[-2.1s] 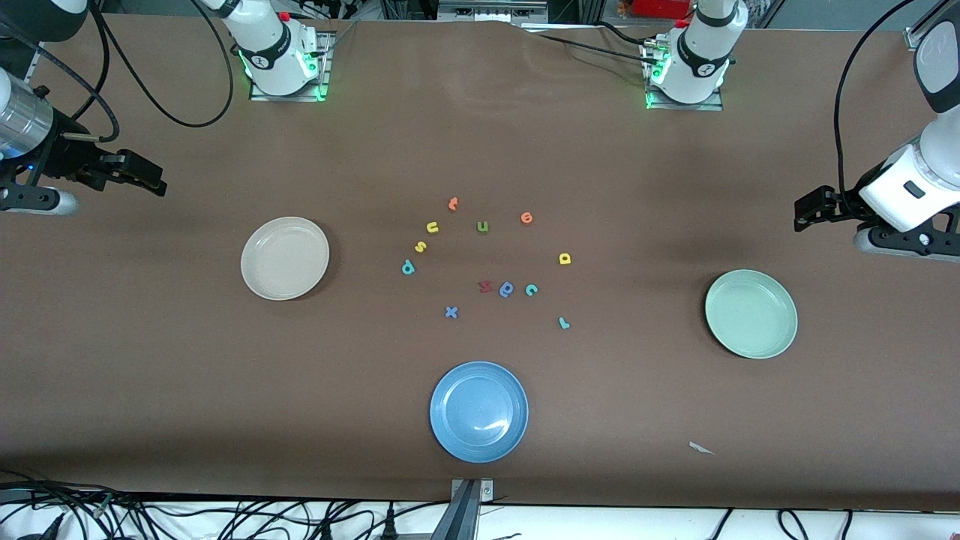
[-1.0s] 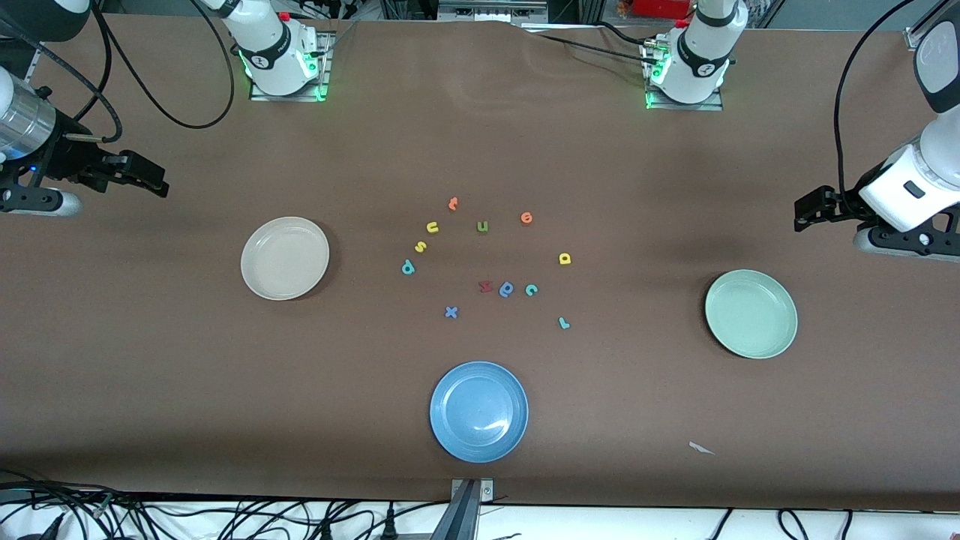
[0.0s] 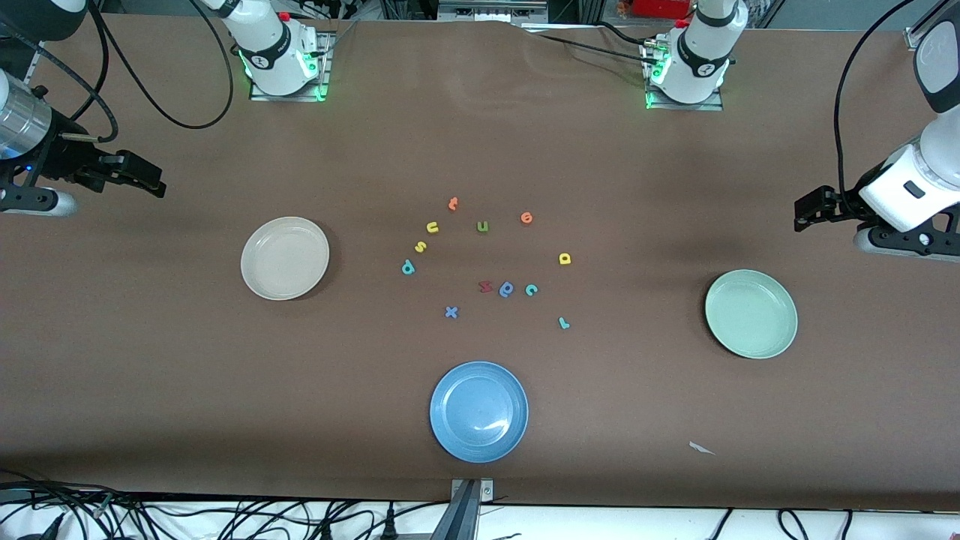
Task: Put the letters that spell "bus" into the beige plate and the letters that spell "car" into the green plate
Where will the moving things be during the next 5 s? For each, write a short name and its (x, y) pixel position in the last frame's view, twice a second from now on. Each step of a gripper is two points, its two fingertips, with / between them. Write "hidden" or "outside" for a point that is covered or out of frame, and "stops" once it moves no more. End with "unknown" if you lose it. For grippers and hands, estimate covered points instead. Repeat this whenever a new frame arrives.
robot's left gripper: (796, 225)/(853, 230) (796, 225)/(853, 230) (796, 225)/(853, 230) (796, 225)/(853, 230) (796, 225)/(853, 230) (796, 225)/(853, 230) (796, 225)/(853, 230) (796, 225)/(853, 230) (774, 227)/(830, 235) (647, 262)/(695, 268) (570, 271)/(613, 274)
robot's right gripper: (106, 188)/(162, 192) (106, 188)/(162, 192) (106, 188)/(162, 192) (106, 188)/(162, 193) (106, 188)/(162, 193) (106, 188)/(162, 192) (106, 187)/(162, 192) (107, 187)/(162, 192) (155, 180)/(208, 182) (258, 200)/(306, 215) (367, 225)/(399, 249)

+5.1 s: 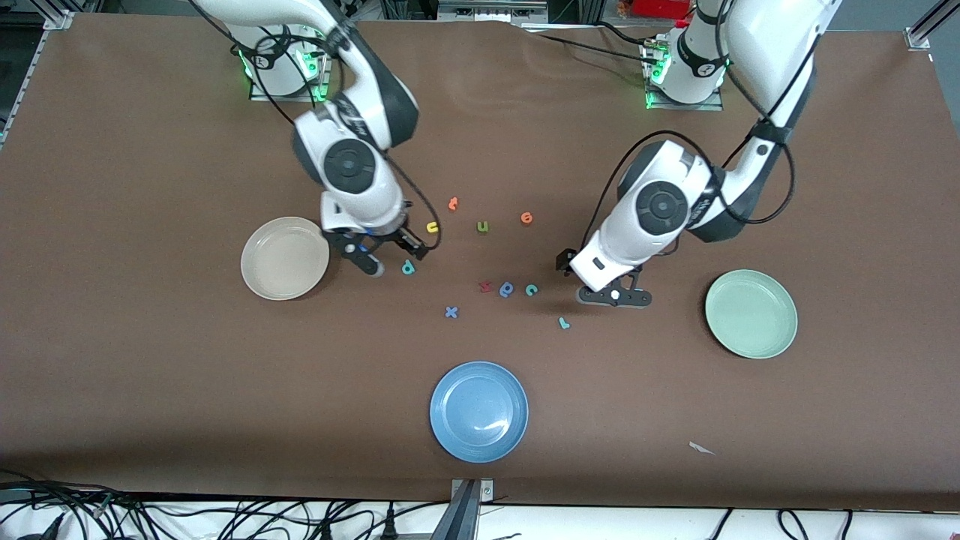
robot's left gripper: (565, 272)/(608, 275) (544, 271)/(584, 270) (544, 266)/(580, 265) (545, 260)/(579, 260) (549, 258)/(574, 258) (551, 258)/(568, 258) (552, 258)/(565, 258) (552, 258)/(564, 258) (565, 267)/(576, 267) (622, 286)/(634, 287) (698, 302)/(711, 303)
robot's right gripper: (381, 228)/(411, 252) (412, 237)/(435, 258) (414, 239)/(432, 256) (420, 246)/(426, 252) (365, 238)/(372, 244) (289, 240)/(297, 245) (287, 236)/(306, 246) (308, 234)/(342, 256) (382, 264)/(406, 282) (395, 267)/(414, 282) (394, 266)/(412, 280)

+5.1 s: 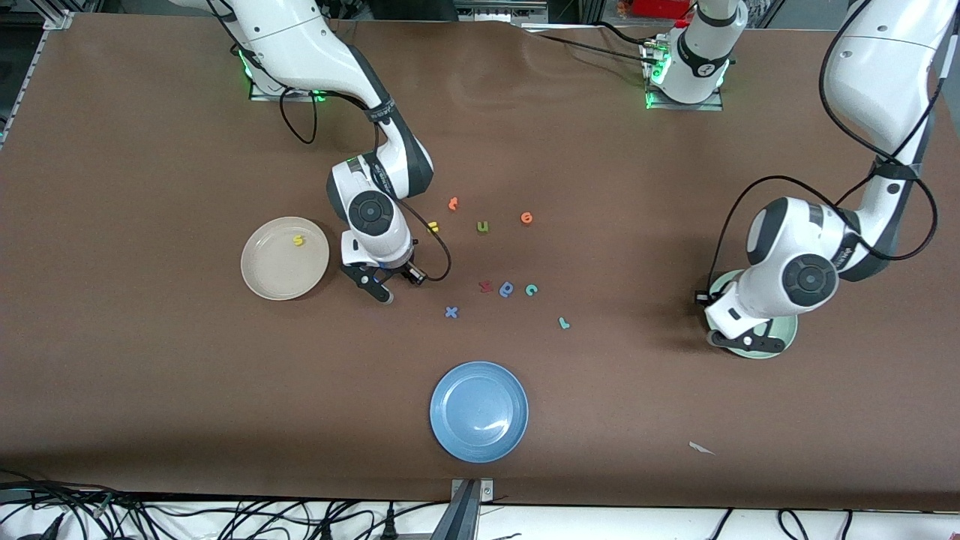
robot's left gripper: (704, 302)/(717, 304) (728, 305)/(745, 306) (698, 314)/(740, 315) (592, 322)/(632, 313) (556, 326)/(590, 311) (547, 326)/(574, 314) (552, 326)/(569, 318) (556, 324)/(564, 320) (557, 324)/(564, 321) (583, 333)/(591, 330) (669, 333)/(677, 333)
robot's right gripper: (394, 266)/(412, 280) (399, 268)/(412, 279) (405, 269)/(414, 275) (362, 266)/(372, 271) (277, 260)/(288, 264) (263, 252)/(290, 261) (319, 227)/(352, 245) (383, 215)/(408, 236) (409, 217)/(428, 237) (419, 220)/(437, 239) (426, 226)/(434, 235)

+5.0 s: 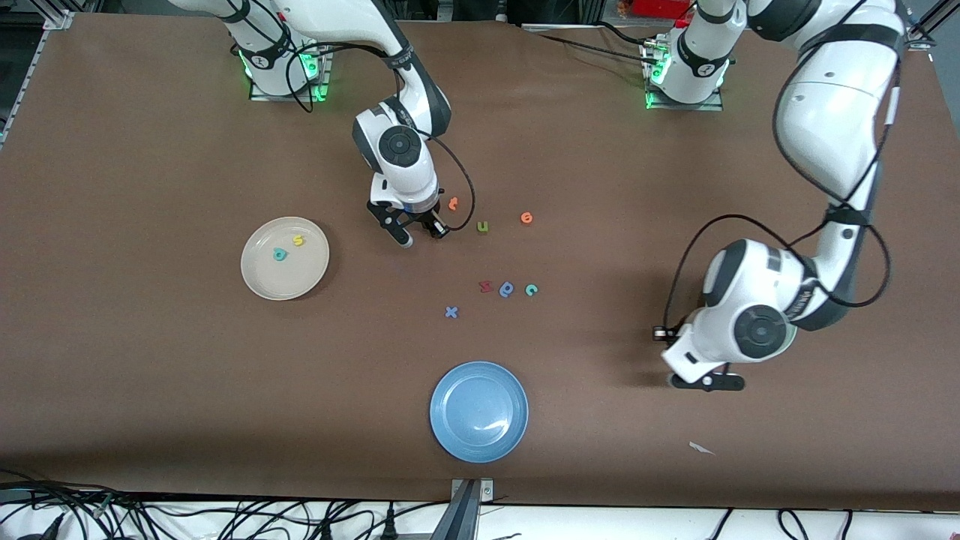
robot's left gripper: (667, 333)/(676, 333) (722, 324)/(730, 325) (724, 312)/(744, 315) (635, 307)/(676, 307) (554, 302)/(592, 293) (519, 303)/(554, 289) (515, 300)/(544, 288) (521, 296)/(545, 286) (519, 291)/(539, 283) stops
robot's right gripper: (426, 226)/(434, 235) (404, 229)/(412, 237) (314, 246)/(324, 252) (283, 257)/(298, 263) (274, 250)/(312, 266) (232, 225)/(279, 236) (159, 209)/(213, 208) (145, 223)/(198, 221) (100, 194)/(156, 195) stops

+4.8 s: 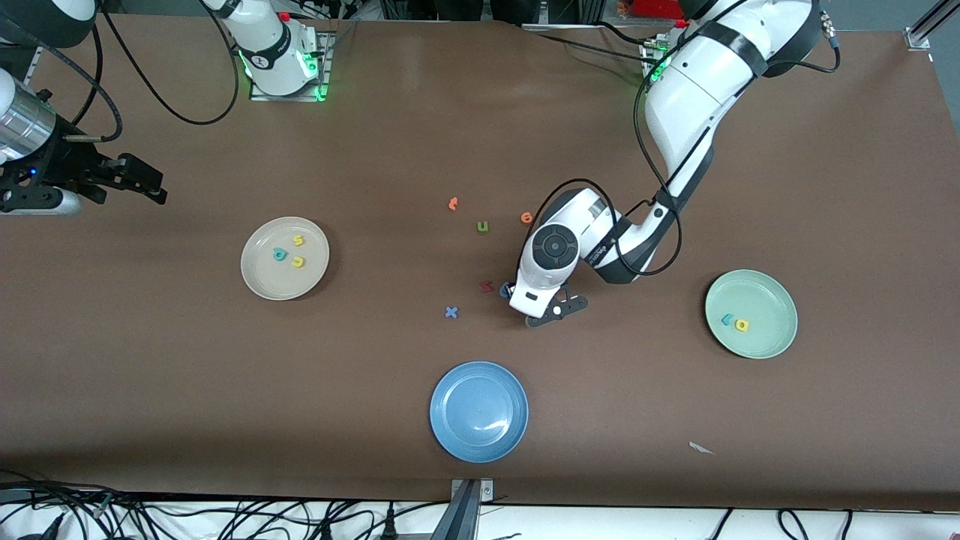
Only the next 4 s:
robot's left gripper: (523, 292)/(535, 286) (525, 292)/(535, 288) (584, 301)/(596, 298) (696, 313)/(709, 314) (728, 308)/(743, 313) (732, 310)/(774, 322) (759, 286)/(805, 291) (805, 218)/(865, 223) (817, 198)/(878, 202)

